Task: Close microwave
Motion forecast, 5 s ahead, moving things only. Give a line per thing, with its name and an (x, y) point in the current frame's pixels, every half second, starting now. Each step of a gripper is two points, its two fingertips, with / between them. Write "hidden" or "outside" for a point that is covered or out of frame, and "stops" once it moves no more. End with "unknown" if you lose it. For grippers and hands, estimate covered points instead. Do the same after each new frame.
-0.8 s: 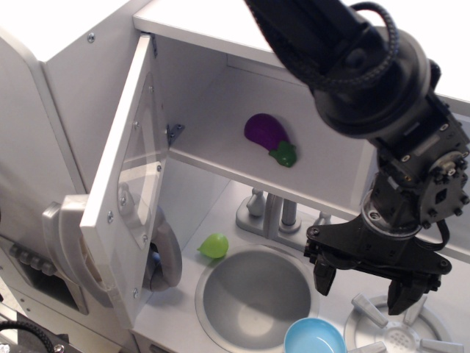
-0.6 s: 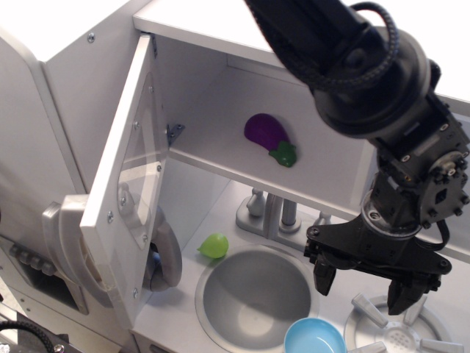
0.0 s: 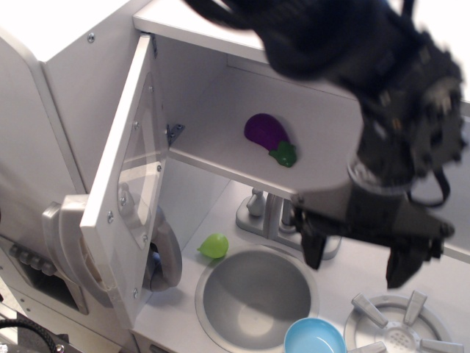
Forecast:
white microwave door: (131, 187) (131, 187) (131, 187) (131, 187) (131, 187) (158, 184) (212, 167) (244, 147) (248, 143) (248, 143) (252, 138)
black robot gripper: (314, 268)/(393, 288) (220, 178)/(306, 182) (145, 144)/(230, 142) (86, 143)/(165, 141) (69, 164)/(144, 164) (129, 185)/(204, 184) (221, 174)/(301, 166) (287, 156)/(378, 145) (248, 196)/(340, 196) (200, 200)/(276, 204) (211, 176)/(282, 177)

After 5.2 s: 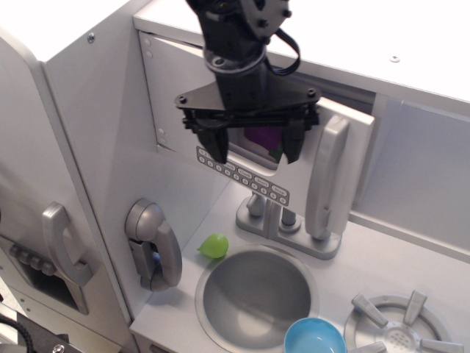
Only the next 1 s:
white microwave door: (253, 136) (258, 129) (260, 124)
black robot gripper: (222, 163)/(291, 163) (241, 151)/(310, 149) (253, 149)/(321, 147)

